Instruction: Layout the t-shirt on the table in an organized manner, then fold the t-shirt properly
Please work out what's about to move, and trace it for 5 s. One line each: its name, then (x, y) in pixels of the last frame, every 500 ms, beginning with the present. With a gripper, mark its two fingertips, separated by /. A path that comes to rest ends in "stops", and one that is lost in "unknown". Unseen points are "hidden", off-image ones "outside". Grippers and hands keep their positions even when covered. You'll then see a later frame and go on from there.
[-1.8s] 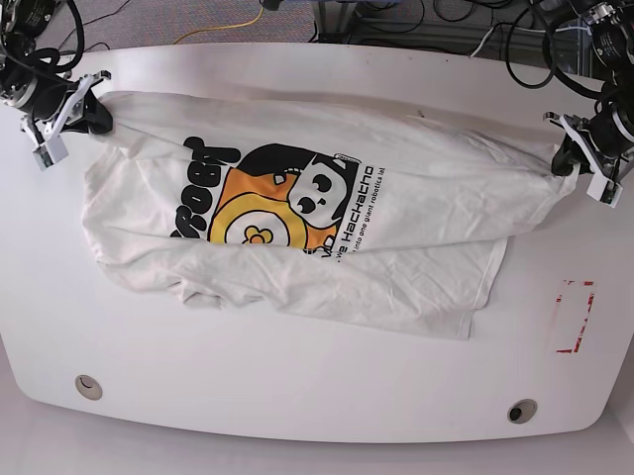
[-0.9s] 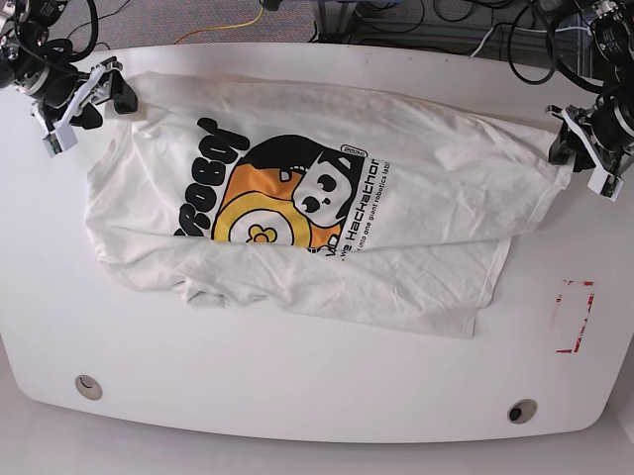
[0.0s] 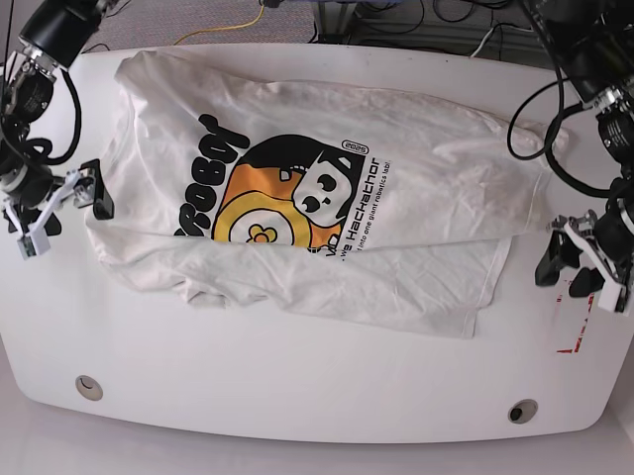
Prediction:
robot's left gripper: (572, 301)/(543, 292) (555, 357)/(528, 356) (529, 364)/(501, 363) (530, 349)/(502, 348) (531, 353)/(503, 351) (529, 336)/(502, 335) (547, 314)/(521, 318) (524, 305)/(500, 312) (473, 303)/(448, 307) (467, 302)/(455, 304) (468, 313)/(466, 314)
robot's right gripper: (106, 226)/(58, 238) (125, 287)/(80, 291) (127, 301)/(84, 300) (133, 281)/(93, 275) (143, 275)/(109, 269) (138, 271)/(136, 271) (138, 271)/(136, 271) (147, 261)/(145, 261) (156, 263)/(153, 263) (157, 258)/(155, 258) (147, 268)/(145, 268)

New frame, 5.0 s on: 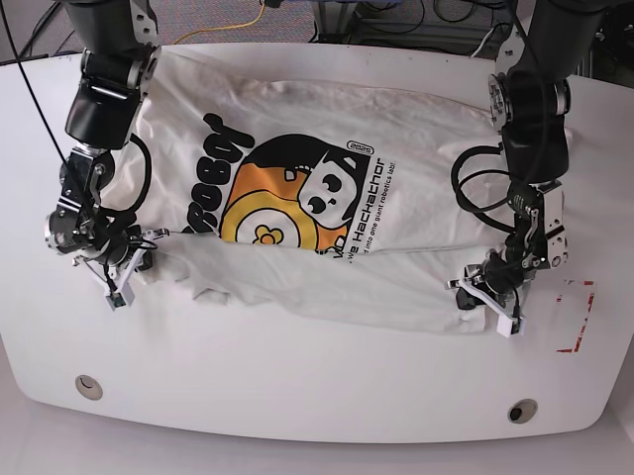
white printed t-shirt: (317, 195) (312, 244) (311, 305) (308, 354) (307, 382) (308, 405) (309, 428) (308, 418) (307, 386) (305, 355) (309, 334)
robot's left gripper: (468, 313)/(466, 314) (524, 374)/(522, 374) (569, 444)/(567, 444) (574, 452)/(571, 451) outside outside outside outside outside (537, 473)/(535, 473) (524, 433)/(522, 433)
robot's right gripper: (147, 268)/(145, 268) (103, 332)/(100, 333) (46, 400)/(43, 401) (42, 406)/(40, 406) outside outside outside outside outside (38, 461)/(36, 461) (82, 432)/(80, 433)

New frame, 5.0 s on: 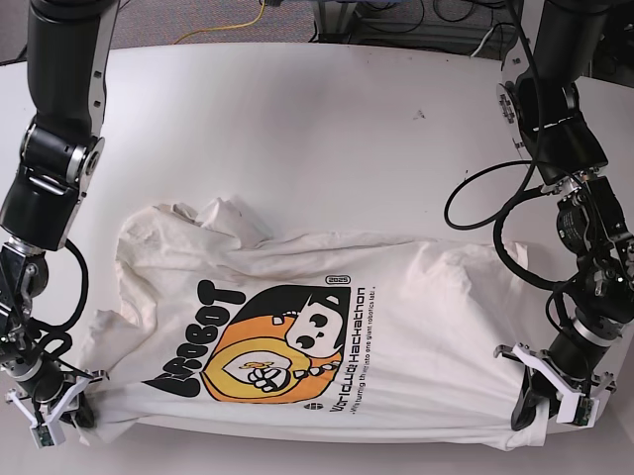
white printed t-shirt: (309, 334) (321, 312) (335, 300) (389, 301) (443, 302) (457, 291) (456, 289) (456, 289) (456, 289) (456, 289) (446, 286)
robot's left gripper: (524, 433)/(522, 433) (526, 398)/(524, 398) (548, 365)/(546, 365) (582, 356)/(580, 356) (632, 401)/(630, 401) outside outside outside/(630, 328) outside/(619, 301) outside outside
robot's right gripper: (82, 432)/(80, 433) (126, 409)/(124, 409) (163, 397)/(161, 397) (208, 396)/(205, 397) (240, 471)/outside (223, 455)/outside (228, 346)/(173, 361) (264, 280)/(218, 288) (280, 262)/(240, 263) (289, 270)/(254, 266) (272, 264)/(271, 263)

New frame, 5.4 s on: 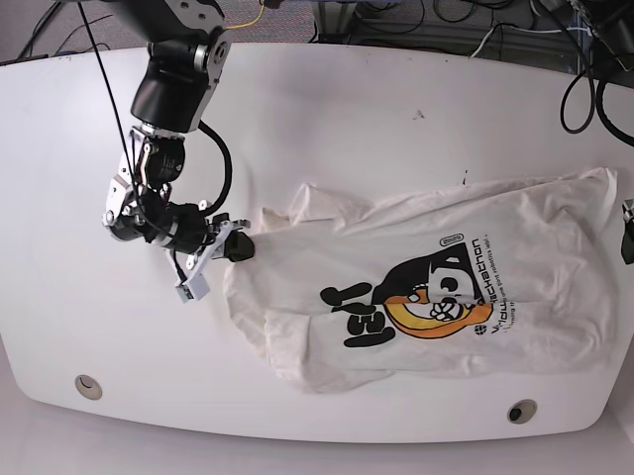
white printed t-shirt: (434, 283) (374, 252) (367, 248) (367, 247) (367, 247) (367, 247) (366, 247) (360, 268) (342, 312) (327, 372) (330, 437)
robot's left gripper: outside/(631, 266) (617, 234)/(588, 240) (587, 200)/(560, 207) (587, 178)/(558, 183) (559, 180)/(529, 182) (556, 170)/(534, 170) (543, 165)/(541, 165) (556, 242)/(553, 241) (587, 355)/(585, 354) outside outside
robot's right gripper: (245, 254)/(244, 254) (183, 205)/(182, 205) (180, 197)/(179, 197) (179, 195)/(178, 195) (180, 194)/(179, 194) (179, 194)/(178, 194) (179, 195)/(178, 196) (137, 253)/(136, 253) (93, 317)/(91, 317) (57, 416)/(56, 416) outside

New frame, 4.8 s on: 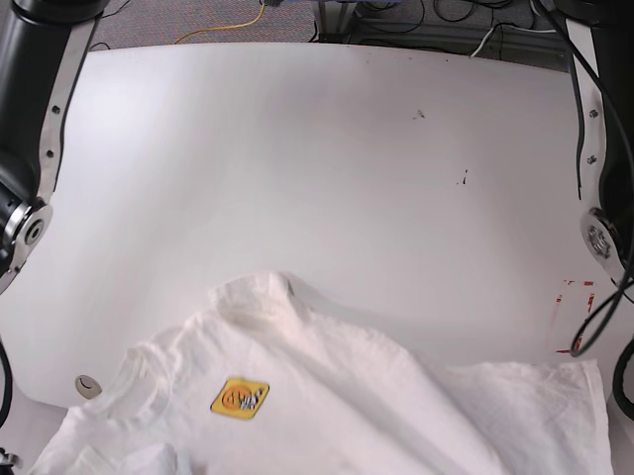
white printed t-shirt: (327, 426) (335, 453) (319, 374) (318, 318) (325, 277) (330, 249) (334, 225) (338, 242) (339, 255) (337, 257) (336, 259)
robot's left gripper: outside outside (557, 444)/(555, 443) (543, 305)/(541, 304) (562, 234)/(560, 233) (564, 164)/(562, 163) (565, 147)/(563, 146) (580, 195)/(578, 194) (569, 218)/(567, 217) (555, 219)/(553, 219) (555, 232)/(553, 231)
robot's right gripper: outside outside (57, 433)/(56, 433) (99, 289)/(99, 289) (119, 206)/(119, 206) (132, 141)/(131, 142) (136, 115)/(135, 115) (122, 160)/(121, 161) (122, 199)/(121, 199) (121, 221)/(120, 221) (127, 238)/(127, 238)

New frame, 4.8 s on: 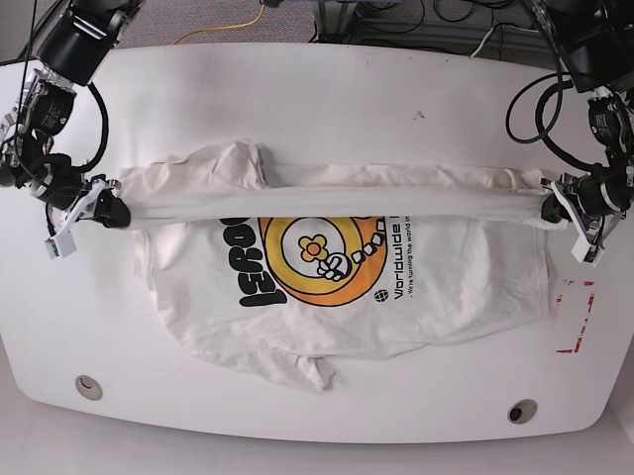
white printed t-shirt: (335, 257) (339, 262) (349, 264) (353, 264) (354, 264) (354, 264) (354, 264) (354, 263) (340, 255) (326, 241) (323, 238)
robot's left gripper: (549, 227)/(547, 226) (556, 238)/(554, 237) (578, 238)/(551, 229) (594, 276)/(565, 266) (622, 319)/(589, 306) outside/(608, 287) outside/(609, 252) outside/(613, 233) outside/(607, 230) (598, 207)/(567, 197) (580, 184)/(552, 179)
robot's right gripper: (123, 228)/(122, 228) (129, 242)/(129, 242) (138, 245)/(110, 242) (149, 241)/(114, 247) (163, 201)/(127, 206) (174, 191)/(138, 193) (179, 200)/(151, 198) (179, 195)/(168, 194) (165, 176)/(162, 176) (148, 145)/(145, 145) (147, 144)/(145, 145)

